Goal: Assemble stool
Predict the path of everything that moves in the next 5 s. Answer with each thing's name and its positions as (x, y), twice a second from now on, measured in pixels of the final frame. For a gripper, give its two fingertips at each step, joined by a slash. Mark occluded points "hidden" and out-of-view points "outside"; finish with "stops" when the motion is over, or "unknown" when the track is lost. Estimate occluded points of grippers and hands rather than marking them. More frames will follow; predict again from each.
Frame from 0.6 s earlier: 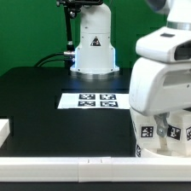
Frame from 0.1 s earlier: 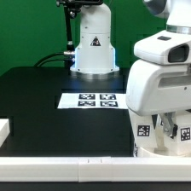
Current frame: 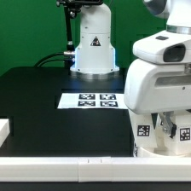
round white stool seat: (163, 151) (164, 151) (165, 151) (165, 151) (165, 147) (164, 147) (162, 152) stops
white tagged stool leg: (143, 127) (143, 127) (144, 127) (145, 127) (150, 123) (153, 123) (145, 130) stops
white tagged stool leg: (166, 119) (168, 119) (169, 119) (168, 119) (171, 118) (170, 117) (159, 117) stops
white tagged stool leg: (181, 133) (181, 133) (181, 133) (182, 132) (185, 133) (186, 134) (183, 131) stops
gripper: (173, 133)/(189, 131) (169, 133)/(189, 135) (173, 131)/outside (180, 130)/(189, 136) (182, 130)/(182, 136) outside outside outside outside (179, 103)/outside (178, 107)/outside

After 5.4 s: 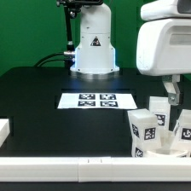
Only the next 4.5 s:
round white stool seat: (162, 152) (162, 152) (164, 152) (164, 152) (164, 152) (163, 148) (162, 145) (161, 144) (164, 144) (165, 146)
white tagged stool leg: (145, 130) (144, 130) (148, 131) (148, 131) (148, 131) (148, 123) (147, 119) (143, 116) (149, 115) (153, 116)
white tagged stool leg: (159, 117) (159, 117) (160, 118) (160, 118) (160, 118) (165, 116) (167, 115) (171, 116) (180, 120) (188, 127)
white tagged stool leg: (184, 131) (184, 131) (185, 132) (185, 132) (184, 132) (184, 132) (183, 131) (179, 132) (176, 134) (161, 135)
gripper: (180, 103)/outside (181, 114)/outside (189, 113)/outside (189, 121)/(185, 112) outside/(188, 125) (187, 133)/(189, 127) (184, 131)/outside (171, 131)/(189, 132) (167, 132)/(188, 135) (152, 133)/(170, 141)

